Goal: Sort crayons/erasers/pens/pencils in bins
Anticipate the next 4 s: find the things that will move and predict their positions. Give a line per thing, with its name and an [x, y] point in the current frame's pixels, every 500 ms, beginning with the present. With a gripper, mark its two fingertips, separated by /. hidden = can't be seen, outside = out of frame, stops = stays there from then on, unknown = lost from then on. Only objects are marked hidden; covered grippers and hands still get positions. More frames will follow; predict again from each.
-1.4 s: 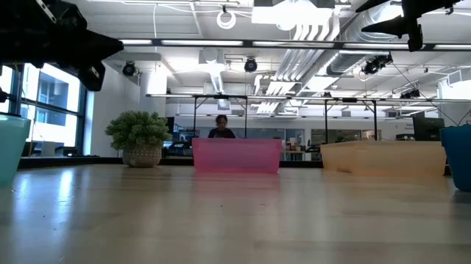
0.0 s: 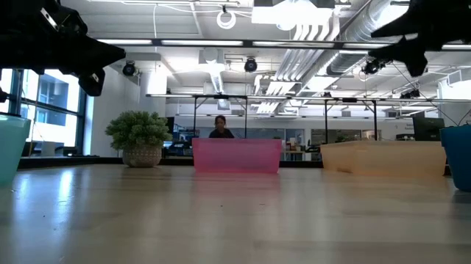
robot's right gripper: [369, 36]/[367, 52] [374, 68]/[370, 82] [372, 68]/[367, 82] [367, 78]/[366, 89] stops

